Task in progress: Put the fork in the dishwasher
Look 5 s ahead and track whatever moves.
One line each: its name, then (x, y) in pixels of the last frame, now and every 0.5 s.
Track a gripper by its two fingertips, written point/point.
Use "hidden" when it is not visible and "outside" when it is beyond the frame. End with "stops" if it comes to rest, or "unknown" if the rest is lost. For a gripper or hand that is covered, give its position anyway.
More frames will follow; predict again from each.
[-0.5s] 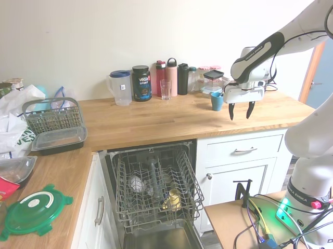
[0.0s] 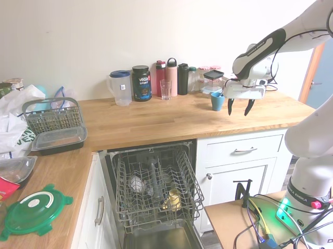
silver fork: (219, 100) (219, 100) (219, 100) (219, 100) (219, 100) (218, 99) (218, 99) (218, 96) (219, 92) (221, 82) (222, 69)
robot gripper: (229, 115)/(245, 116) (223, 102)/(239, 104) (217, 90)/(232, 91) (215, 87)/(229, 89) (214, 88)/(227, 90) (215, 90)/(225, 92) (217, 91)/(221, 92) (219, 89)/(220, 89) (220, 85)/(222, 85) (223, 74)/(224, 75) (224, 61)/(226, 61)

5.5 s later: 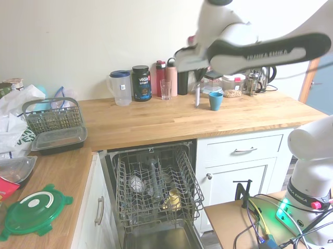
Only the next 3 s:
silver fork: (198, 93) (174, 137) (169, 162) (155, 174) (152, 184) (151, 193) (151, 203)
robot gripper: (197, 82)/(199, 82) (170, 128)/(172, 127) (164, 154)/(167, 153) (151, 166)/(154, 165) (148, 168)/(152, 167) (148, 169)/(153, 168) (148, 170)/(154, 169)

